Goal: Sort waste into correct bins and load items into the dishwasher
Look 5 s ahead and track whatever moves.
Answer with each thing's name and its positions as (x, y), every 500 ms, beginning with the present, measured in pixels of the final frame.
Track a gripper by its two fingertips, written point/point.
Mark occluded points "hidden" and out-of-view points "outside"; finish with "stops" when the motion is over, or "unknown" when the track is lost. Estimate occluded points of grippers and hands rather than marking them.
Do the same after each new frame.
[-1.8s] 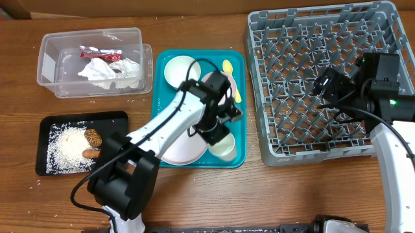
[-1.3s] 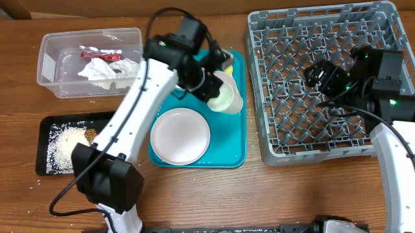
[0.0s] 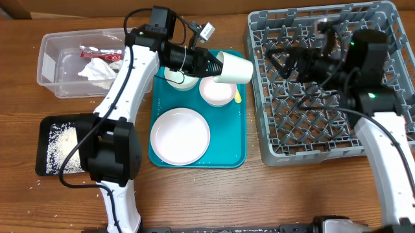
white cup: (233, 68) (221, 57) (207, 48) (225, 56) (224, 56) (223, 54) (248, 49) (279, 85) (300, 118) (301, 129) (303, 127)
robot's left gripper: (228, 69)/(228, 69) (210, 57)/(210, 57) (205, 52)/(205, 52) (221, 60)/(221, 60) (221, 60)/(221, 60) (221, 60)/(221, 60) (220, 63)/(221, 60) (200, 71)/(205, 70) (179, 73)/(187, 73) stops
robot's right gripper: (264, 54)/(283, 53) (247, 56)/(260, 49) (224, 59)/(235, 45) (223, 57)/(232, 42) (216, 61)/(224, 48) (217, 61)/(223, 51) (244, 53)/(251, 49) (277, 77)/(292, 86) (298, 112)/(320, 121) (293, 123)/(316, 133) (291, 105)/(324, 119)

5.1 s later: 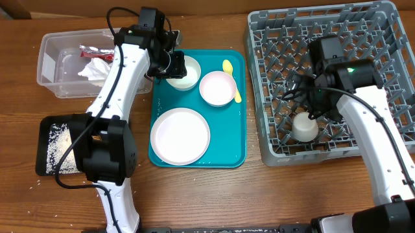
pink bowl: (218, 89) (218, 89) (218, 89) (218, 89) (218, 89) (218, 89) (216, 91) (212, 96) (210, 99) (210, 98) (215, 84)
robot's left gripper: (177, 74)/(186, 73) (179, 74)/(190, 74) (208, 86)/(220, 91) (193, 91)/(208, 92) (194, 88)/(207, 89) (195, 90)/(208, 91) (195, 94)/(206, 95) (186, 113)/(197, 113) (123, 56)/(148, 48) (98, 58)/(128, 45) (98, 58)/(128, 45)
robot's right gripper: (292, 96)/(326, 110) (284, 87)/(311, 98) (276, 81)/(304, 91) (275, 80)/(304, 90) (275, 80)/(304, 90) (275, 81)/(303, 91) (275, 81)/(303, 91) (274, 80)/(304, 90) (221, 88)/(245, 93) (221, 101)/(228, 104) (231, 94)/(231, 94)

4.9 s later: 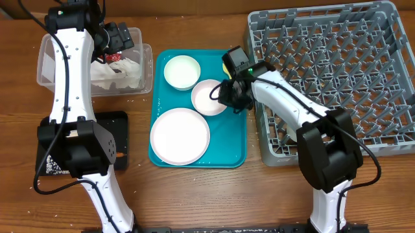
pink bowl: (209, 97) (245, 38) (295, 16) (276, 37) (267, 53) (265, 54) (265, 54) (265, 54) hidden hidden (265, 54)
white bowl: (182, 72) (182, 72) (182, 72) (182, 72) (182, 72) (182, 72) (183, 73) (187, 73) (260, 62) (290, 63) (304, 67)
robot's right gripper: (229, 101)/(229, 101) (288, 34)/(288, 34) (302, 24)/(302, 24) (276, 39)/(283, 37) (240, 68)/(260, 59) (195, 94)/(211, 93) (198, 71)/(210, 73) (205, 76)/(206, 76) (281, 70)/(281, 70) (309, 61)/(309, 61) (314, 73)/(314, 73)

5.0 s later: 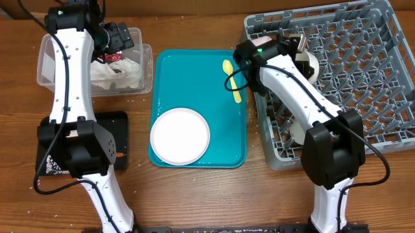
white bowl: (304, 67) (300, 69) (291, 78) (279, 96) (277, 100) stops
pink plate: (180, 136) (180, 136) (180, 136) (180, 136) (180, 136) (185, 118) (191, 95) (264, 56) (308, 48) (307, 56) (308, 55)
robot's right gripper: (314, 73)/(314, 73) (309, 80)/(309, 80) (300, 84)/(301, 84) (259, 96)/(282, 93) (200, 119)/(223, 118) (202, 124)/(210, 125) (214, 108)/(214, 108) (317, 25)/(317, 25) (337, 54)/(337, 54) (294, 32)/(330, 40) (214, 72)/(239, 67)

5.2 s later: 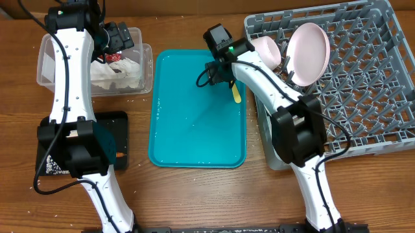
yellow spoon: (232, 81) (224, 88) (252, 86) (336, 69) (332, 82) (322, 93) stops
robot's left gripper: (98, 57)/(128, 45) (98, 57)/(128, 45) (98, 57)/(128, 45) (98, 57)/(128, 45) (98, 57)/(128, 45) (98, 58)/(128, 45) (98, 58)/(128, 45) (98, 58)/(128, 45) (98, 58)/(128, 45) (90, 27)/(126, 16) (90, 120)/(124, 110)
robot's right gripper: (216, 77)/(236, 72) (223, 84)/(229, 83) (223, 64)/(224, 64) (347, 54)/(347, 54) (334, 84)/(337, 88) (356, 68)/(394, 94) (353, 101)/(395, 114) (325, 126)/(355, 135) stops

